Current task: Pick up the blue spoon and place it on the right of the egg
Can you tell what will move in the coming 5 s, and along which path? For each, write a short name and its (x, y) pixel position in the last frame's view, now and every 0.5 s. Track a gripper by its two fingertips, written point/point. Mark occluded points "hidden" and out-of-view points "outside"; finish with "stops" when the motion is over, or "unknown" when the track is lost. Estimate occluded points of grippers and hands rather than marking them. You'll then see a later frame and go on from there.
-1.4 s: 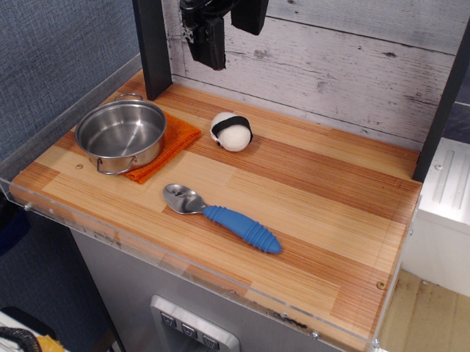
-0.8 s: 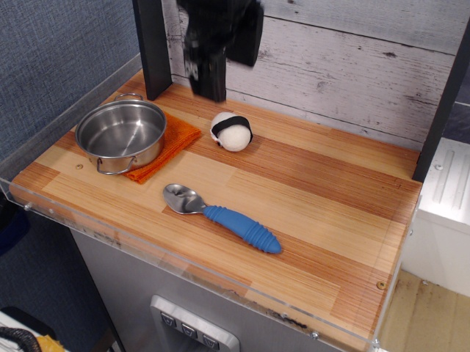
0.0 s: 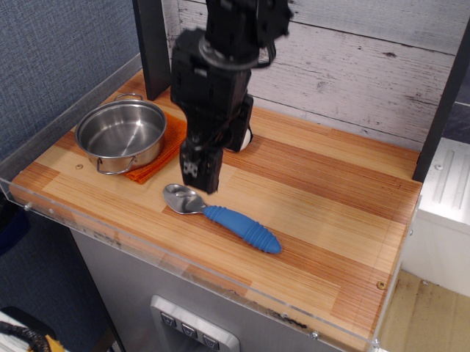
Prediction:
blue-handled spoon: (222, 219) (222, 219) (220, 222) (218, 221) (218, 218) (227, 202) (278, 135) (322, 88) (323, 114) (320, 140) (318, 155)
black robot gripper: (208, 192)/(236, 150) (192, 225)/(224, 188) (195, 240)/(226, 206) (200, 242)/(225, 214) (204, 234)/(221, 216) (218, 215)/(228, 204) (269, 148)/(278, 138) (314, 101)/(322, 91) (316, 130)/(324, 119) (312, 159)/(321, 147) (308, 163)/(319, 146)

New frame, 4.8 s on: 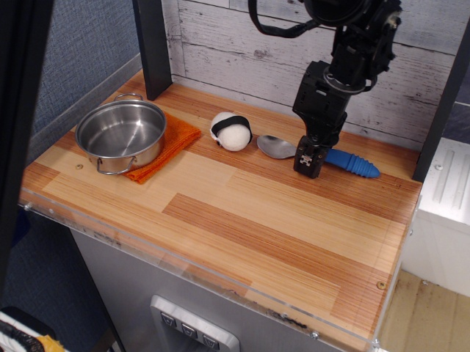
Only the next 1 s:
black robot gripper: (311, 177)/(319, 164) (303, 142)/(319, 119) (295, 107)/(318, 73)

